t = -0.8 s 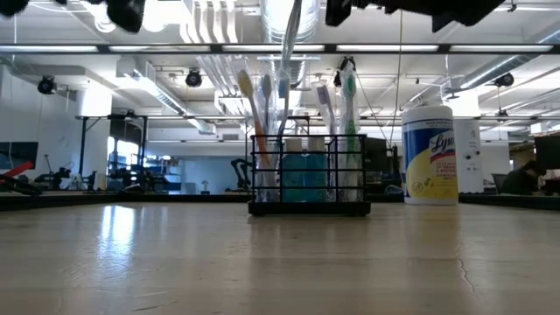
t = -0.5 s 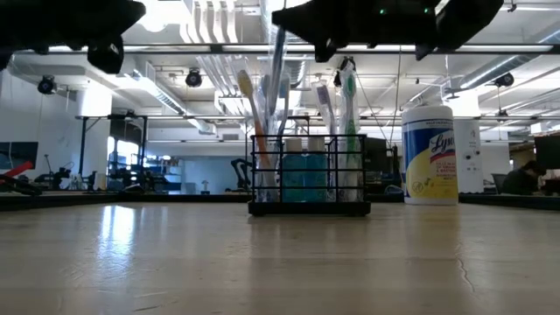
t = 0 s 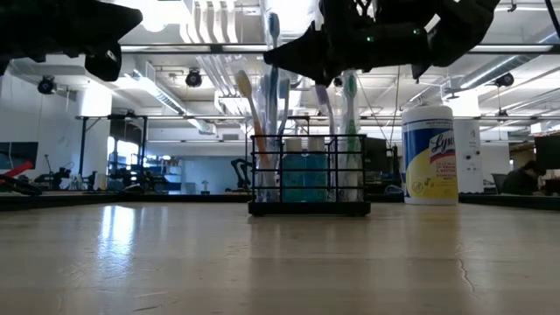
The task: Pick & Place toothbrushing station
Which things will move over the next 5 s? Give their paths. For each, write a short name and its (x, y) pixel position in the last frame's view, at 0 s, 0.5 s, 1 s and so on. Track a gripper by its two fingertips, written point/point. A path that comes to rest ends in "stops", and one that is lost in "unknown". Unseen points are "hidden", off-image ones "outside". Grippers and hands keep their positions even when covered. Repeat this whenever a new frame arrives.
wrapped blue toothbrush: (272, 81) (275, 88) (276, 96) (271, 107) (272, 119) (273, 130) (273, 135) stops
wrapped purple-gray toothbrush: (332, 140) (333, 140) (333, 140) (333, 141) (332, 141) (332, 142) (331, 127) (331, 101) (331, 114) (331, 137) (331, 142)
robot's left gripper: (141, 13)/(140, 12) (141, 13)/(140, 11) (141, 13)/(140, 11) (140, 13)/(140, 12) (140, 18)/(139, 17) (140, 17)/(139, 15) (140, 16)/(139, 15) (139, 14)/(138, 13) (139, 10)/(138, 9) (139, 13)/(138, 12) (148, 34)/(147, 34)
robot's right gripper: (266, 56)/(266, 56) (272, 75)/(272, 75) (269, 77)/(269, 77) (262, 86)/(262, 86) (261, 101)/(261, 101) (261, 115)/(261, 116) (261, 94)/(264, 98) (277, 13)/(279, 24) (288, 5)/(288, 13) (312, 6)/(313, 13) outside

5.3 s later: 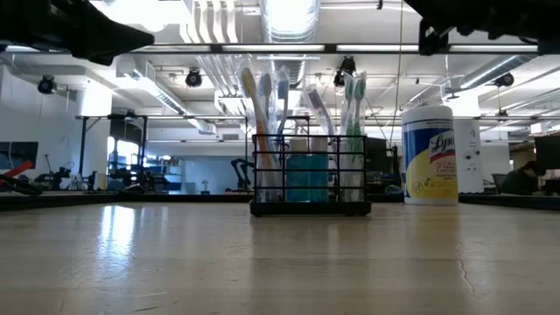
robot's left gripper: (152, 37)/(151, 37) (137, 29)/(137, 29) (135, 62)/(135, 62) (132, 67)/(132, 67) (131, 62)/(131, 62) (130, 70)/(130, 70) (133, 75)/(132, 75) (133, 81)/(133, 81) (134, 81)/(133, 80) (133, 84)/(132, 83) (133, 86)/(132, 85)
robot's right gripper: outside (420, 23)/(420, 23) (422, 57)/(422, 57) (414, 75)/(414, 75) (417, 65)/(417, 65) (430, 71)/(430, 71) (431, 83)/(431, 83) (432, 79)/(432, 79) (437, 73)/(437, 73) (439, 67)/(439, 67) (439, 68)/(439, 68)

